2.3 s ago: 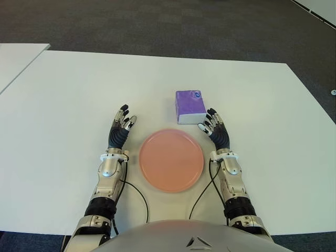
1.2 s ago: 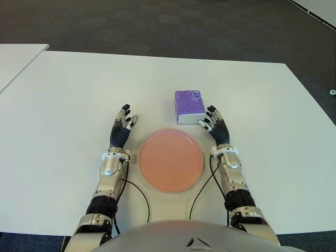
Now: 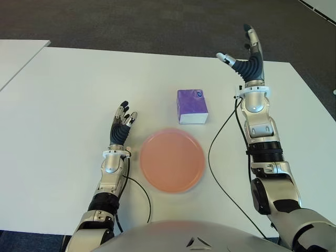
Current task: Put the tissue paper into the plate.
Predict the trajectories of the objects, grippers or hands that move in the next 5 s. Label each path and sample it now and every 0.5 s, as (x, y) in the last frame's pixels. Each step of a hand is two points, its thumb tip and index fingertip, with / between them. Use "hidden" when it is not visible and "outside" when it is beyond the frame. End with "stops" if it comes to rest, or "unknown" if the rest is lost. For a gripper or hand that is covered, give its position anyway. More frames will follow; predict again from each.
right robot hand: (217, 55)/(245, 25) (205, 76)/(221, 48) (193, 98)/(198, 71) (181, 119)/(174, 94) (184, 122)/(177, 97) (188, 118)/(182, 93) (188, 114)/(182, 89) (189, 113)/(183, 89) (185, 117)/(182, 93) (182, 119)/(178, 96) (182, 119)/(179, 95)

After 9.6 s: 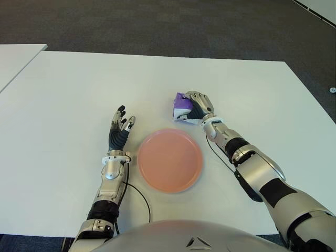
purple tissue pack: (187, 108) (187, 108) (186, 109) (189, 107) (195, 95) (194, 86) (181, 109) (175, 133) (178, 145) (180, 156) (180, 158)
right robot hand: (177, 118)/(184, 97) (177, 118)/(184, 97) (176, 120)/(183, 98) (179, 114)/(189, 93) (185, 100)/(197, 81) (184, 93)/(197, 70) (174, 120)/(181, 93) (171, 146)/(169, 116) (174, 159)/(169, 129) (178, 172)/(169, 143) (178, 174)/(168, 144)

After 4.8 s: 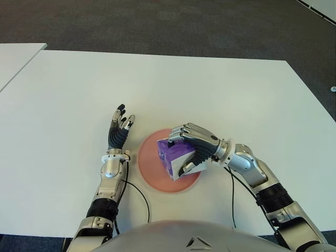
purple tissue pack: (181, 158) (178, 157) (176, 156) (175, 155) (174, 154) (173, 153) stops
right robot hand: (179, 174)/(169, 144) (176, 174)/(167, 145) (173, 174)/(165, 145) (172, 176)/(161, 142) (170, 177)/(155, 139) (169, 175)/(153, 134) (170, 168)/(156, 128) (194, 124)/(185, 81) (227, 102)/(224, 59) (252, 99)/(254, 61) (243, 109)/(250, 87)

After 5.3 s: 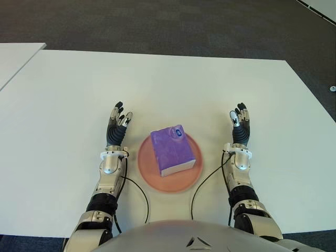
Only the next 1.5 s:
right robot hand: (232, 112)/(242, 103) (218, 121)/(226, 106) (211, 121)/(216, 106) (209, 121)/(212, 107)

